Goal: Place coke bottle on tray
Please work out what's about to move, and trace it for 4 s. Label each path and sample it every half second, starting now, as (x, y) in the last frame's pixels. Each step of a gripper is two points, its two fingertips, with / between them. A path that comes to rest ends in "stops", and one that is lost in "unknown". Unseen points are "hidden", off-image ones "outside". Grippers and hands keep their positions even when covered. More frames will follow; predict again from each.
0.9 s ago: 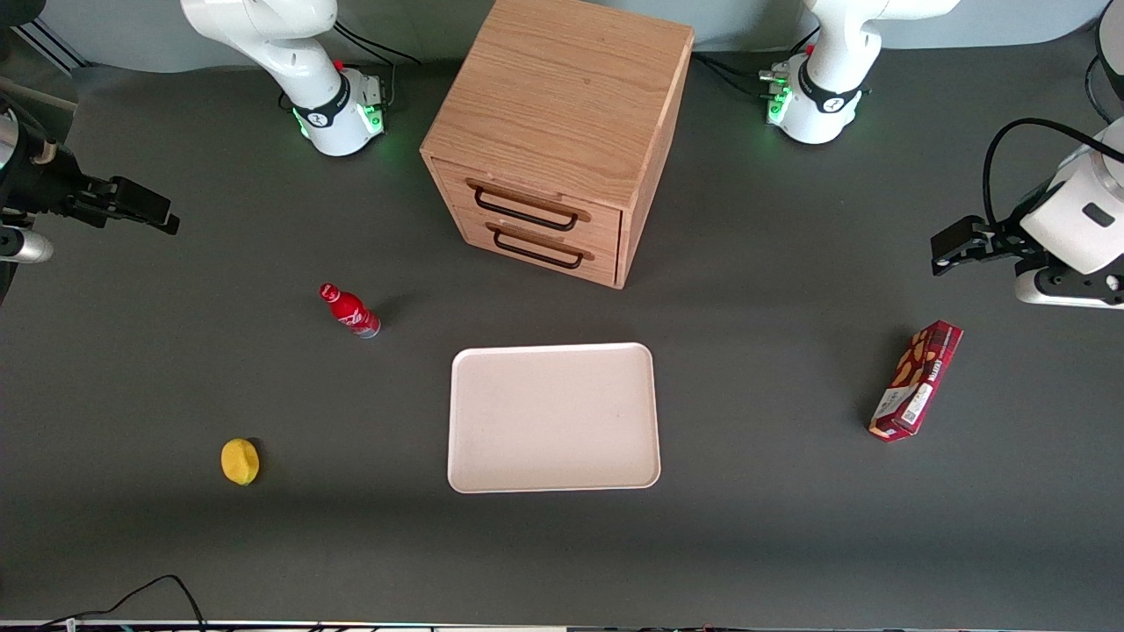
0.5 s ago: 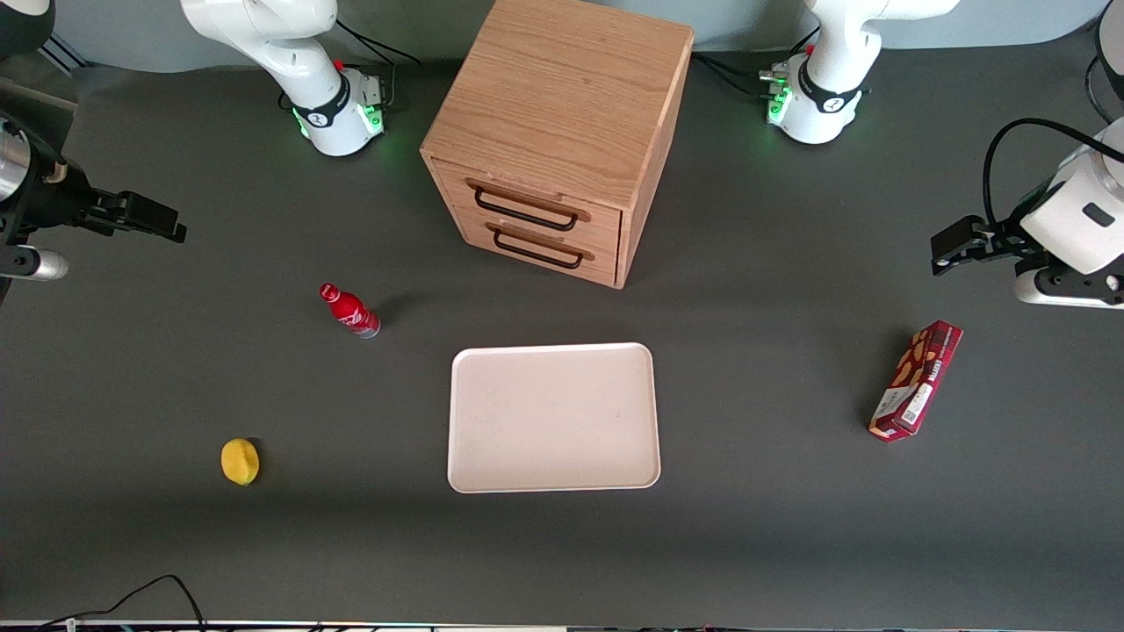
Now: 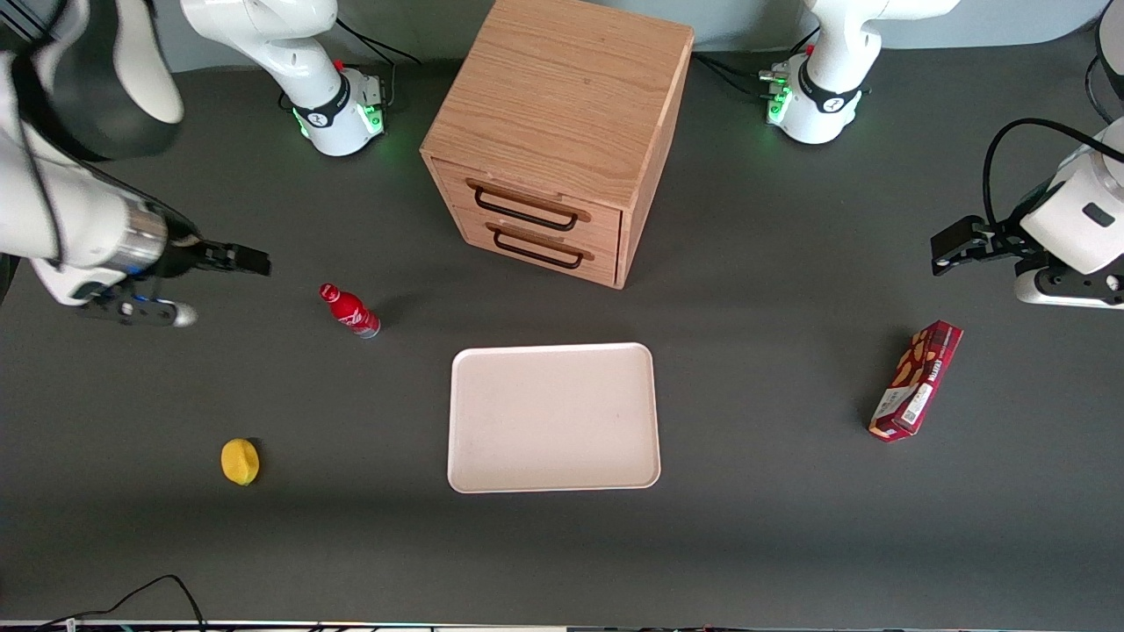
red coke bottle: (351, 312) (351, 312) (351, 312) (337, 312) (334, 330) (394, 393) (460, 450) (465, 460) (465, 460)
left gripper: (269, 258)/(269, 272) (303, 270)/(301, 285) (338, 283)/(334, 298) (335, 284)/(329, 301) (324, 303)/(318, 321) (381, 377)/(374, 396) (451, 446)/(443, 463) (454, 448)/(447, 463) (437, 432)/(432, 446)

